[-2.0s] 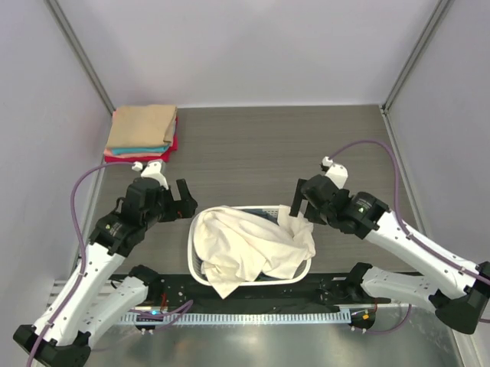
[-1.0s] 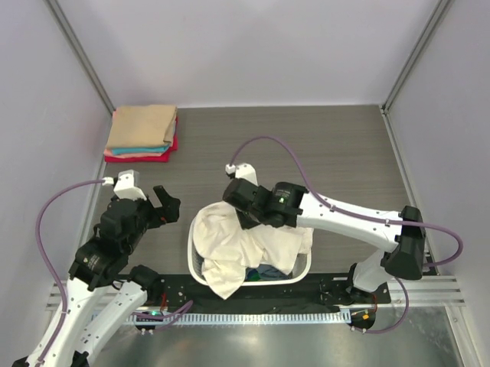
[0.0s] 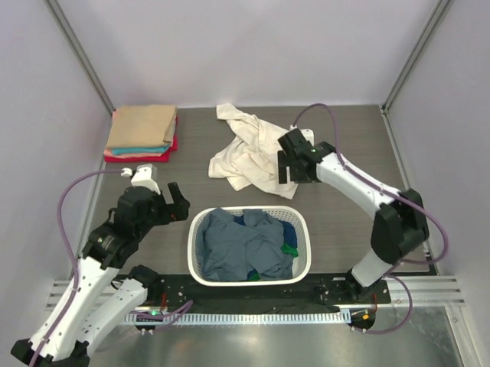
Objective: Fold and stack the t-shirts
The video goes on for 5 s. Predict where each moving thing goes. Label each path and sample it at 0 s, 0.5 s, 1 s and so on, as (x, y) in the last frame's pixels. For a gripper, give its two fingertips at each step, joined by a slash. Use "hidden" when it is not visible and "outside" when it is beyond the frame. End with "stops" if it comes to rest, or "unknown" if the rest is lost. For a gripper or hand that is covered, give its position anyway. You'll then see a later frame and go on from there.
cream t-shirt: (260, 154) (260, 154) (260, 154) (260, 154) (260, 154) (260, 154) (263, 156) (284, 163) (289, 165) stops
white laundry basket: (249, 245) (249, 245) (187, 232) (144, 231) (109, 231) stops
robot's left gripper: (163, 206)/(189, 202) (168, 210)/(194, 207) (154, 207)/(182, 200) (137, 212)/(166, 204) (163, 202)/(190, 195) (166, 210)/(192, 205) (167, 209)/(193, 205) (174, 209)/(200, 203) (211, 171)/(233, 165) (212, 189)/(233, 182) (227, 179)/(241, 172)
robot's right gripper: (287, 180)/(314, 179) (292, 236)/(311, 237) (248, 231)/(251, 231) (150, 224)/(170, 225) (230, 165)/(250, 168) (252, 156)/(269, 157) (278, 135)/(278, 135) (343, 157)/(370, 169) (321, 158)/(343, 169) (265, 141)/(285, 146) (276, 160)/(299, 165)

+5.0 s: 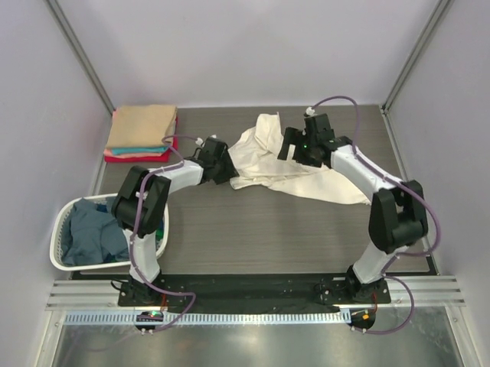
cream t-shirt: (289, 165) (280, 180) (273, 190) (274, 195) stops
robot's left gripper: (232, 179)/(239, 175) (231, 211)/(231, 211) (211, 216)/(232, 209) (218, 218)/(218, 218) (188, 223)/(214, 218) (181, 218)/(208, 216) (179, 218)/(206, 215) stops
robot's right gripper: (280, 157)/(302, 162) (301, 164)/(324, 172) (305, 173)/(328, 180) (333, 172)/(357, 184) (331, 165)/(351, 176) (334, 164)/(344, 169) (338, 168)/(338, 168) (327, 170)/(327, 170) (316, 211)/(337, 223) (359, 180)/(375, 199) (367, 180)/(376, 197)

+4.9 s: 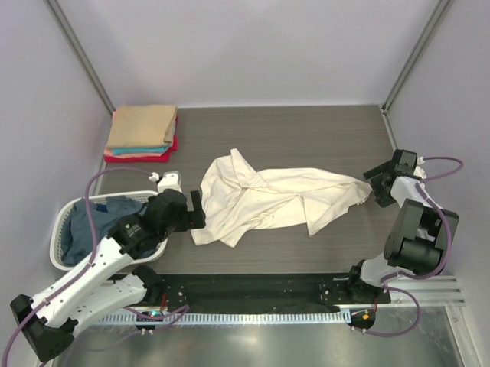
cream t-shirt: (273, 199) (273, 199) (273, 199) (273, 198) (273, 198) (273, 198) (270, 180) (271, 173) (290, 202) (296, 196) (298, 179)
robot's left gripper: (177, 217)/(204, 214) (177, 217)/(203, 213) (178, 214)/(206, 211) (212, 146)/(234, 140) (225, 147)/(242, 141) (237, 153)/(241, 152) (227, 120)/(227, 120) (150, 106)/(150, 106) (99, 123)/(99, 123) (176, 79)/(197, 68) (200, 147)/(223, 140)
robot's right gripper: (367, 180)/(377, 198) (368, 181)/(373, 192) (368, 182)/(368, 182) (355, 167)/(355, 167) (351, 169)/(351, 169) (352, 169)/(352, 169) (355, 148)/(355, 148) (404, 111)/(404, 111) outside (372, 106)/(397, 119) (365, 129)/(390, 144)

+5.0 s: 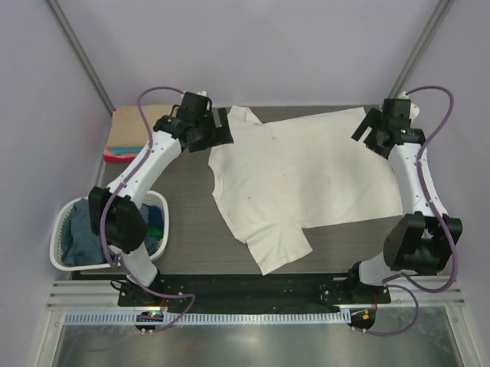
cream t-shirt: (299, 177) (297, 178) (271, 193) (271, 194) (276, 195) (276, 195) (276, 195) (276, 193) stops
robot's left gripper: (208, 148)/(232, 141) (239, 204)/(262, 203) (192, 220)/(216, 214) (203, 209)/(227, 204) (219, 226)/(245, 227) (209, 277)/(234, 278) (235, 287)/(242, 287) (235, 256)/(235, 256) (230, 249)/(230, 249) (229, 248)/(229, 248) (222, 245)/(222, 245)
robot's right gripper: (358, 138)/(383, 152) (336, 175)/(357, 189) (324, 186)/(344, 202) (320, 197)/(339, 212) (335, 195)/(351, 215) (337, 179)/(355, 196) (339, 182)/(358, 200) (360, 213)/(370, 237) (385, 226)/(390, 253) (383, 237)/(383, 241) (385, 229)/(385, 229)

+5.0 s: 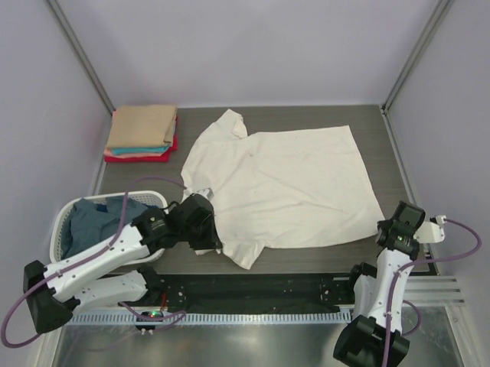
cream t-shirt: (276, 190) (276, 184) (273, 177) (271, 171) (271, 171) (271, 171) (271, 170) (271, 170) (271, 175) (271, 179) (272, 184)
robot's left gripper: (222, 245)/(222, 245) (216, 222)/(216, 222) (208, 178)/(208, 178) (209, 166)/(209, 166) (187, 184)/(208, 177) (190, 224)/(209, 215) (190, 221)/(204, 213) (195, 201)/(195, 201) (189, 114)/(189, 114) (184, 219)/(184, 219) (186, 226)/(188, 224)
robot's right gripper: (385, 229)/(385, 229) (382, 215)/(382, 215) (372, 180)/(372, 180) (368, 172)/(368, 172) (371, 163)/(382, 185) (361, 193)/(371, 213) (362, 193)/(367, 204) (361, 197)/(361, 197) (381, 119)/(381, 119) (359, 208)/(359, 208) (378, 209)/(381, 217)

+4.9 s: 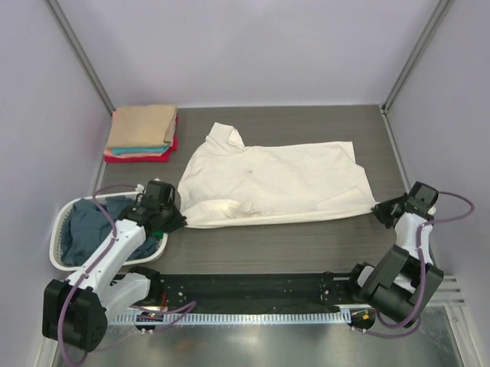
robot's left gripper: (185, 223)/(185, 223) (185, 218)/(198, 212) (225, 195)/(237, 196) (235, 196)/(243, 198) (239, 204)/(241, 204) (228, 189)/(228, 189) (196, 192)/(219, 187) (210, 145)/(231, 140) (215, 138)/(231, 132) (208, 124)/(222, 118) (222, 124)/(228, 120)
robot's right gripper: (375, 210)/(375, 210) (380, 200)/(388, 225) (344, 168)/(359, 188) (342, 173)/(357, 192) (341, 175)/(356, 194) (340, 178)/(356, 196) (341, 179)/(357, 197) (336, 173)/(352, 190) (331, 169)/(348, 185) (326, 172)/(343, 187) (326, 172)/(343, 187)

